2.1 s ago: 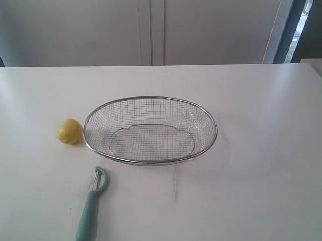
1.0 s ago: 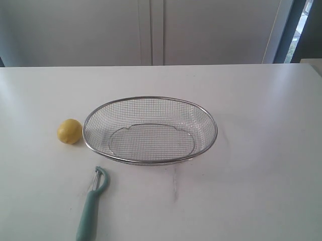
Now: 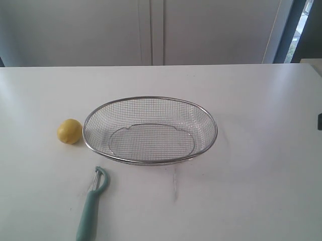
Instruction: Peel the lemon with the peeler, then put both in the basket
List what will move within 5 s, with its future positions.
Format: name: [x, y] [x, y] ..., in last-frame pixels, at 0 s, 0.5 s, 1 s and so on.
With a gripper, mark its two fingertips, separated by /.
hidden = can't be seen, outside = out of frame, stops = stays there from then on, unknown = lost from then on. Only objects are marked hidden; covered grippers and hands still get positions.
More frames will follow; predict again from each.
robot's right gripper: outside outside [305, 157]/[305, 157] [269, 178]/[269, 178] [230, 186]/[230, 186] [183, 183]/[183, 183] [132, 183]/[132, 183] [100, 191]/[100, 191] [88, 204]/[89, 204] [78, 209]/[99, 207] [82, 216]/[96, 214]

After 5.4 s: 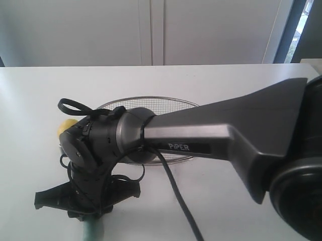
teal peeler: [94, 206] [85, 185] [82, 167] [95, 139] [129, 118] [167, 101] [209, 86] [236, 80] [231, 81] [223, 81] [221, 80]
robot's right gripper: [81, 215]/[96, 213] [75, 195]/[90, 193] [69, 175]/[86, 172] [84, 152]/[100, 149] [134, 118]/[148, 115] [165, 104]/[179, 101] [216, 95]/[229, 92] [238, 89]/[251, 85] [233, 90]/[246, 87] [210, 92]/[222, 90] [219, 89]/[231, 87]

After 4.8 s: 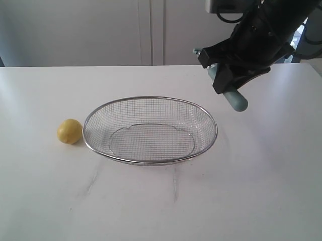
robot's left gripper: outside outside outside outside outside outside outside outside [8, 138]/[10, 139] [38, 124]/[39, 125] [60, 117]/[63, 116]

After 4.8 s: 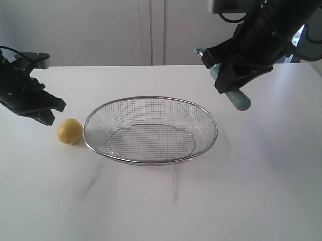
yellow lemon: [70, 131] [70, 131] [70, 131] [70, 131] [69, 130] [68, 129] [66, 124] [61, 110] [57, 103] [48, 104] [42, 103]
robot's left gripper: [52, 122]/[53, 122] [53, 115]/[72, 115] [54, 123]/[79, 125] [59, 129]/[84, 130] [61, 137]/[85, 138] [62, 136]/[84, 138] [62, 135]/[84, 135] [57, 117]/[80, 118] [51, 112]/[76, 112] [38, 116]/[65, 117] [32, 109]/[60, 109]

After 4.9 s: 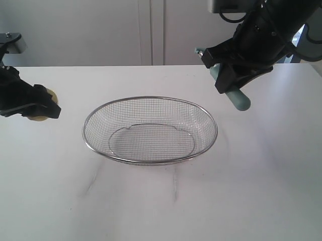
yellow lemon: [41, 104] [47, 99] [63, 86] [77, 73] [91, 69] [106, 70] [119, 70] stops
teal peeler: [222, 79] [222, 79] [222, 79] [222, 79] [220, 86] [217, 99] [206, 107] [172, 99] [159, 92] [166, 82] [164, 93]
robot's left gripper: [33, 112]/[61, 111] [34, 111]/[61, 110] [62, 98]/[84, 96] [81, 81]/[98, 77] [95, 78]/[108, 74] [123, 81]/[137, 80] [124, 79]/[137, 80] [125, 77]/[137, 82] [125, 77]/[137, 83] stops
robot's right gripper: [219, 89]/[231, 87] [219, 89]/[231, 87] [219, 89]/[231, 87] [218, 89]/[230, 87] [219, 89]/[231, 87] [223, 92]/[235, 90] [203, 119]/[214, 118] [168, 104]/[177, 105] [154, 109]/[163, 110] [163, 88]/[173, 89] [165, 110]/[175, 111]

